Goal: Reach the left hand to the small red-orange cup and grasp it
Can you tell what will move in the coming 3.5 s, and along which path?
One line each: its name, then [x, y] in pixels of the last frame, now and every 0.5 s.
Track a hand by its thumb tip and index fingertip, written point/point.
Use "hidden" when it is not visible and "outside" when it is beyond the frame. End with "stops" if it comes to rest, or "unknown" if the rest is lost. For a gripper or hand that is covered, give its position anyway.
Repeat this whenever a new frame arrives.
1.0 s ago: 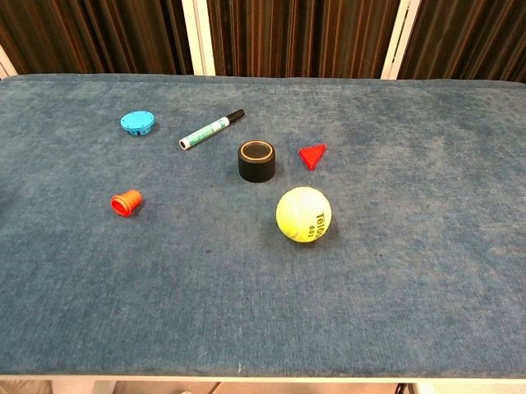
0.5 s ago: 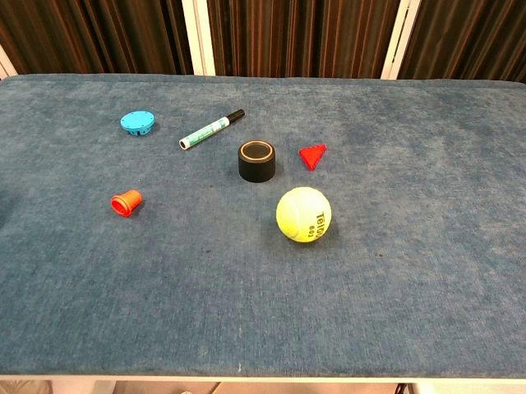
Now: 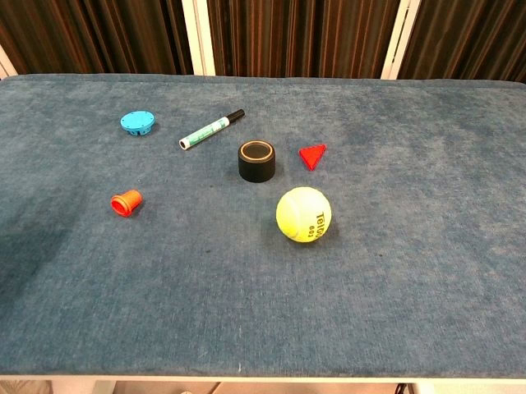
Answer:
small red-orange cup: [127, 203] [127, 203] [127, 203] [127, 203] [127, 203] [127, 196] [109, 131] [86, 52]
left hand: outside [52, 215]/[110, 150] [98, 212]/[145, 170] [110, 214]/[148, 183] [119, 213]/[147, 193] [123, 204]/[144, 193] [104, 138]/[132, 129] [80, 57]/[118, 50]

